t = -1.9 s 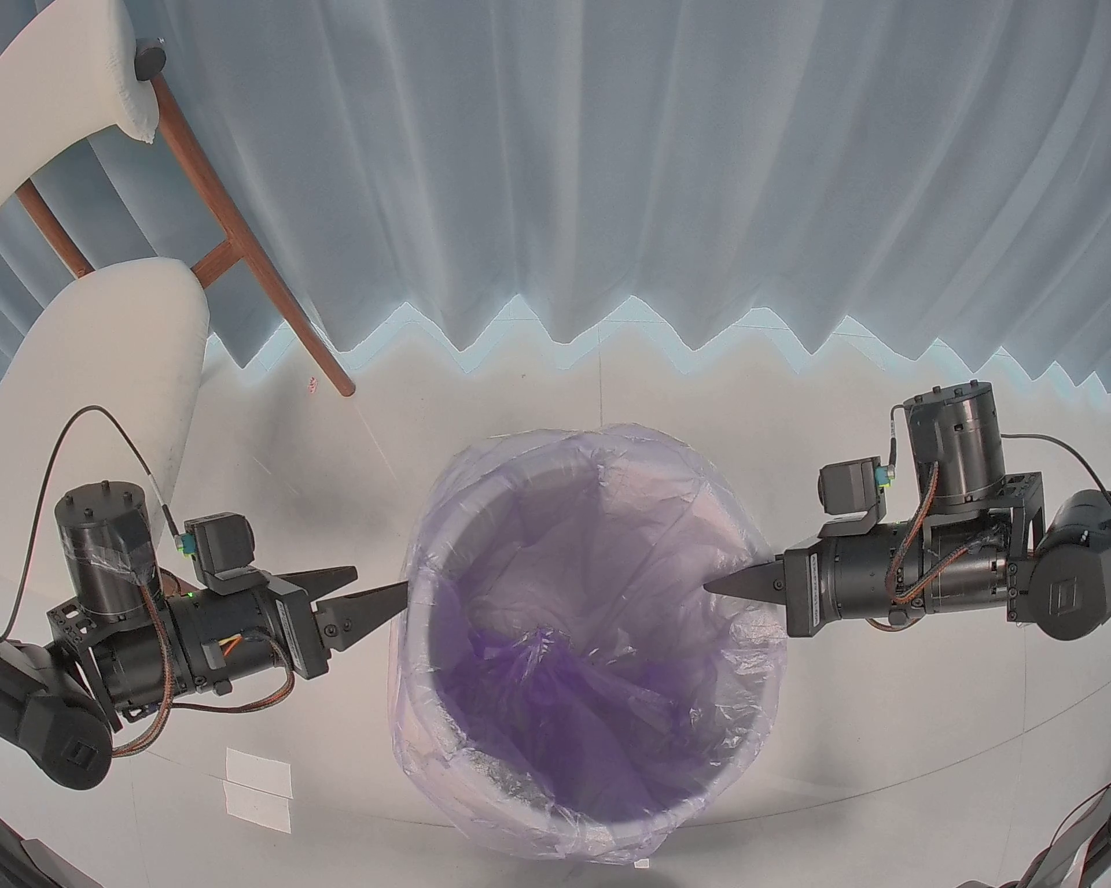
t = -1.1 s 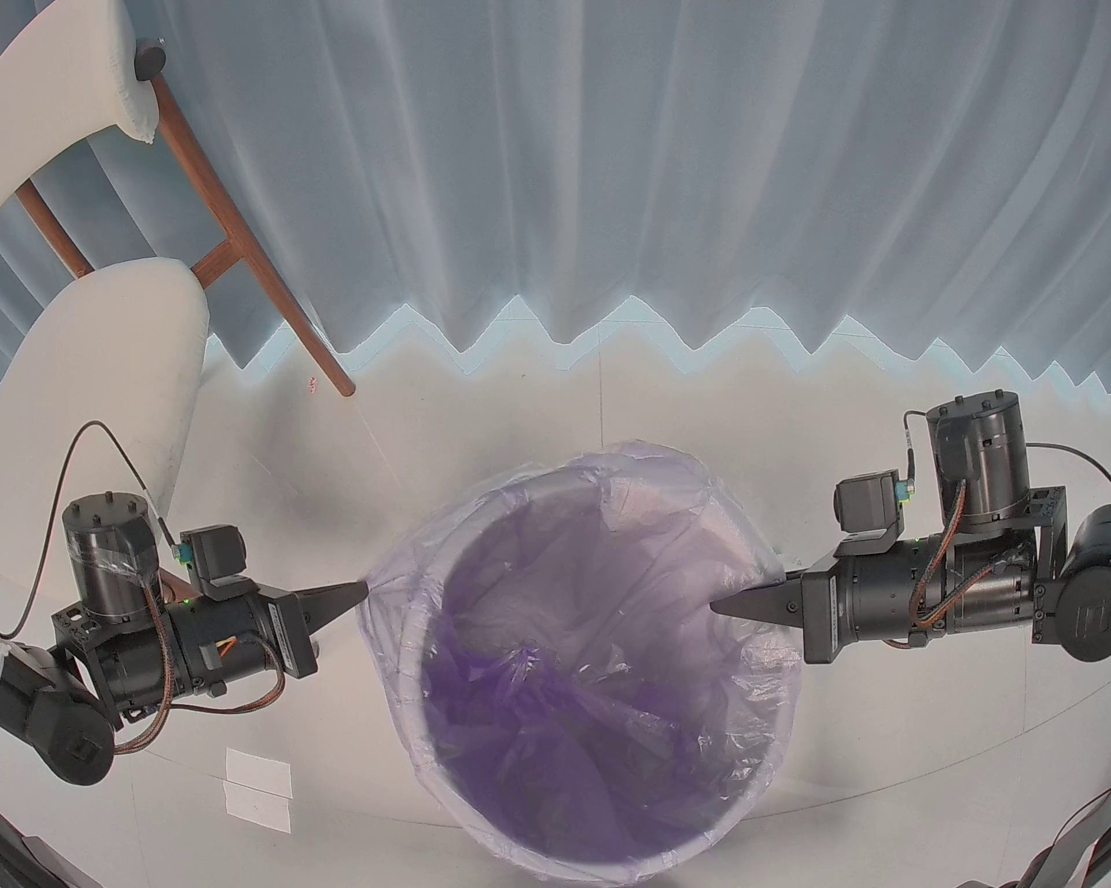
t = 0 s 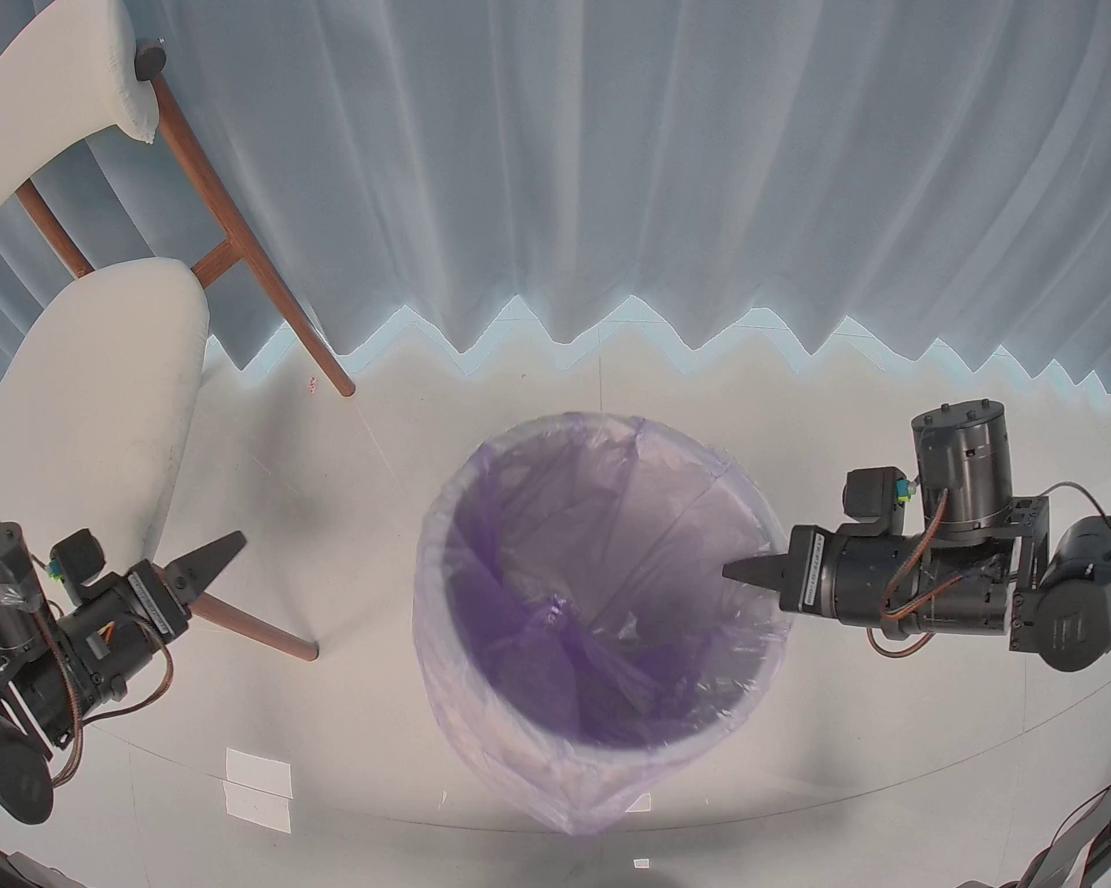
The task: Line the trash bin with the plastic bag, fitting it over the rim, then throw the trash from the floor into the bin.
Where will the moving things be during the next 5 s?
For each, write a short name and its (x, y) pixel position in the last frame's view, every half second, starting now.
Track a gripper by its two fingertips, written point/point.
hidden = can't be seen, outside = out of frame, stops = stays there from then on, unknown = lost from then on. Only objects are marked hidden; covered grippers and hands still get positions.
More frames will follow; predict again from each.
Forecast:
round trash bin: (601, 593) (569, 545) (539, 544) (516, 553) (511, 557) (523, 562) stops
purple plastic bag: (597, 612) (570, 559) (541, 555) (520, 564) (517, 568) (524, 572) stops
robot's left gripper: (197, 577)/(242, 542) (138, 619)/(169, 580) (120, 668)/(147, 638) (95, 654)/(121, 643) (96, 660)/(122, 654) (108, 686)/(136, 686) (123, 759)/(173, 795) (90, 759)/(159, 815) (80, 755)/(150, 808) stops
robot's right gripper: (730, 574)/(740, 576) (678, 561)/(688, 568) (632, 585)/(641, 592) (597, 582)/(640, 611) (600, 584)/(669, 629) (632, 596)/(706, 634) (677, 603)/(745, 623) (644, 612)/(709, 628) (635, 583)/(697, 602) (648, 585)/(711, 605) (658, 595)/(721, 621)

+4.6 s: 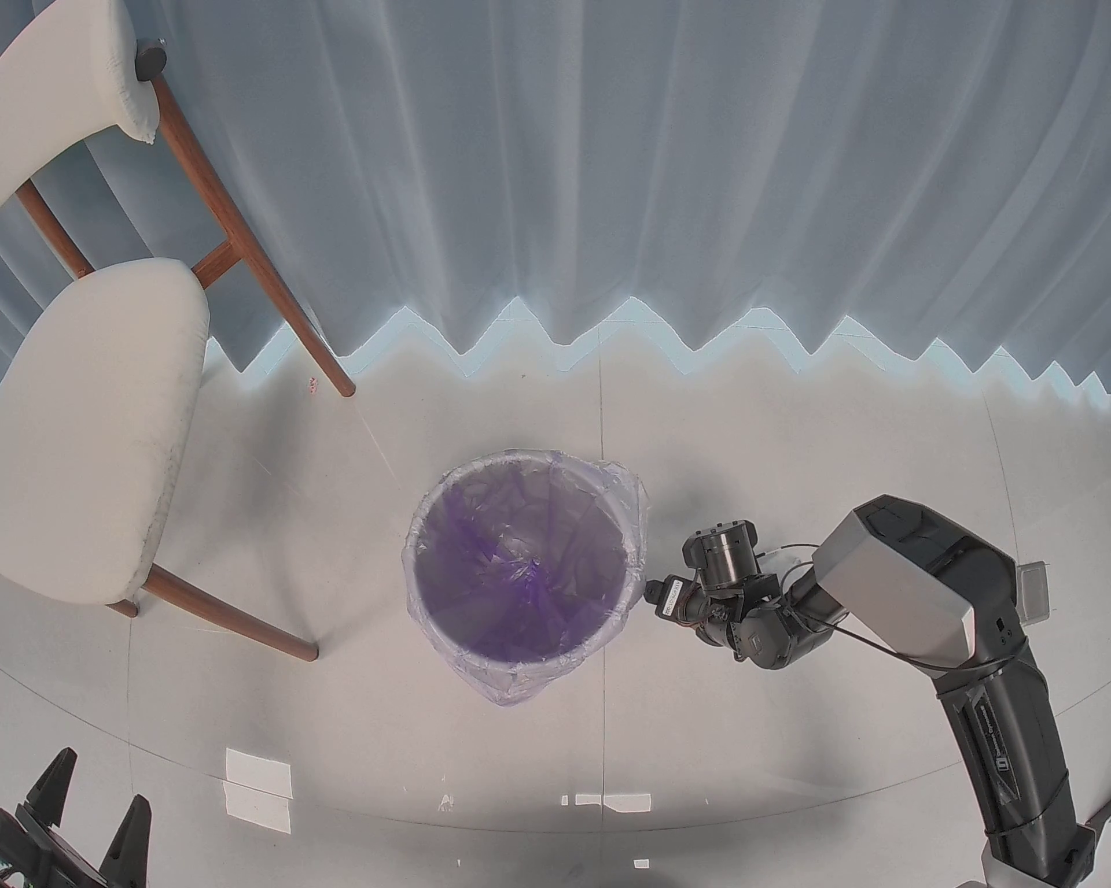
round trash bin: (523, 562) (523, 562) (523, 562) (523, 562) (523, 562) (523, 562) (523, 562) (530, 578) (514, 562) (498, 516) (495, 468)
purple plastic bag: (526, 569) (526, 569) (526, 569) (526, 569) (526, 569) (526, 569) (526, 569) (535, 584) (523, 570) (510, 528) (510, 485)
robot's left gripper: (74, 753)/(144, 801) (76, 754)/(145, 803) (80, 750)/(147, 814) (115, 663)/(162, 697) (276, 636)/(346, 591) (399, 674)/(479, 632) (425, 662)/(499, 619) (450, 639)/(459, 635) (394, 588)/(404, 587) (391, 495)/(400, 494) (371, 465)/(381, 462)
robot's right gripper: (650, 589)/(713, 609) (662, 584)/(724, 615) (732, 549)/(798, 595) (798, 522)/(857, 578) (828, 519)/(882, 578) (843, 526)/(894, 584) (847, 533)/(898, 591) (850, 539)/(901, 596) (829, 595)/(885, 628) (778, 696)/(833, 667) (698, 693)/(758, 683)

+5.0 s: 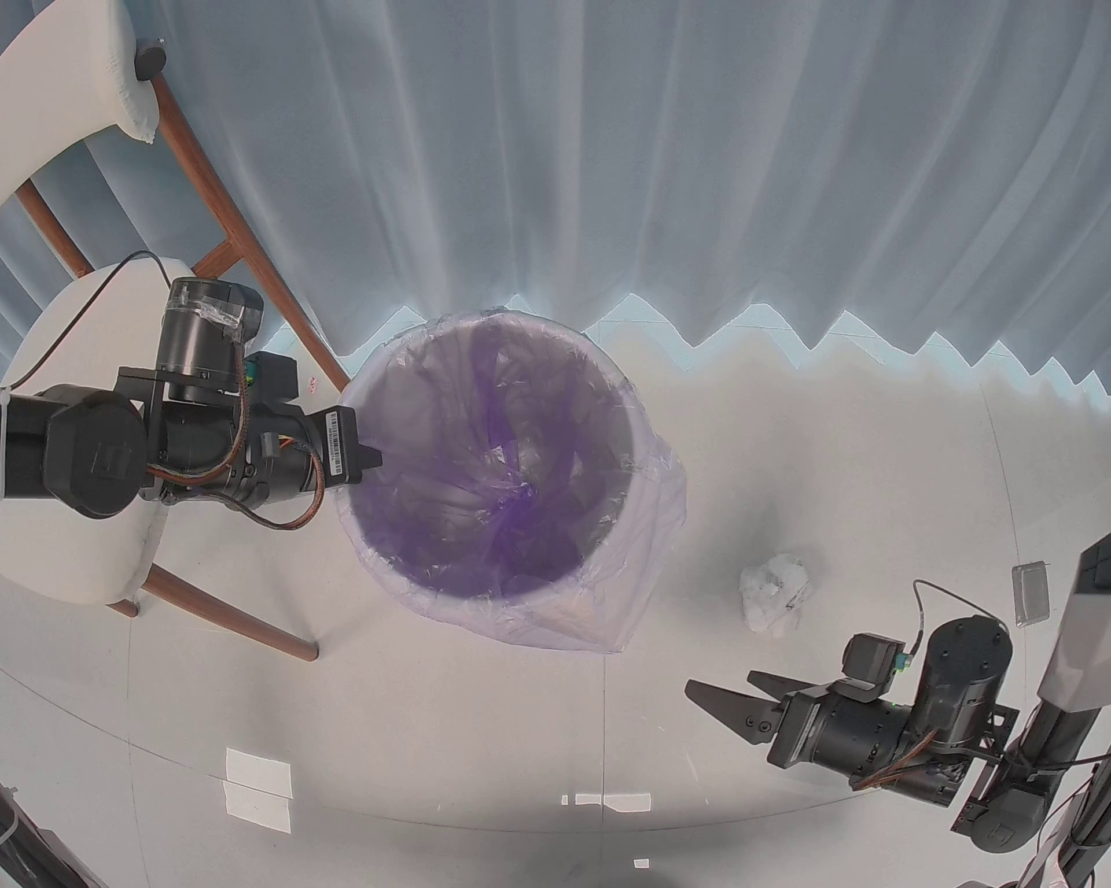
round trash bin: (495, 465) (521, 521) (544, 585) (555, 600) stops
purple plastic bag: (510, 482) (533, 536) (554, 595) (564, 604) stops
crumpled white trash: (772, 591) (772, 591) (772, 591) (772, 591) (772, 591) (772, 591) (772, 591) (770, 591) (789, 563) (817, 517) (785, 529)
robot's left gripper: (371, 465)/(381, 463) (413, 538)/(423, 536) (448, 605)/(457, 602) (438, 622)/(460, 616) (389, 618)/(468, 595) (275, 586)/(356, 559) (101, 617)/(165, 612) (47, 706)/(109, 722) (47, 739)/(112, 763) (34, 741)/(93, 750) (61, 741)/(138, 787)
robot's right gripper: (695, 692)/(755, 684) (754, 664)/(811, 670) (882, 566)/(925, 598) (896, 552)/(936, 586) (876, 551)/(924, 581) (833, 552)/(890, 565) (802, 569)/(857, 580) (792, 586)/(806, 588) (809, 561)/(814, 561) (877, 497)/(882, 498) (837, 550)/(842, 548)

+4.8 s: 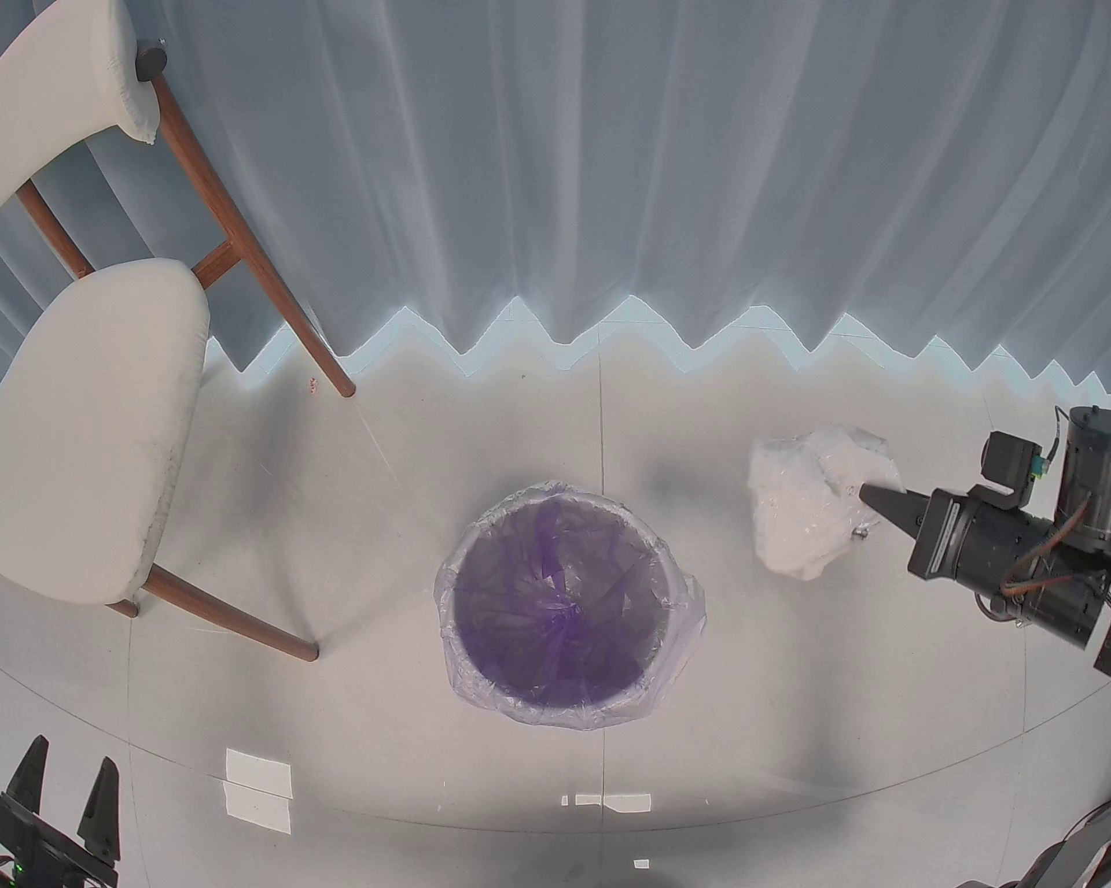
crumpled white trash: (819, 499) (745, 562) (660, 558) (590, 596) (557, 612) stops
robot's left gripper: (46, 740)/(111, 764) (60, 741)/(136, 785) (87, 757)/(168, 816) (62, 749)/(140, 791) (52, 746)/(132, 788) stops
robot's right gripper: (868, 497)/(873, 497) (801, 560)/(806, 558) (715, 558)/(721, 556) (630, 598)/(636, 595) (592, 612)/(598, 609) (568, 616)/(613, 599) (617, 530)/(700, 510) (915, 434)/(980, 447) (1064, 574)/outside (1069, 698)/outside (1052, 723)/(1110, 700)

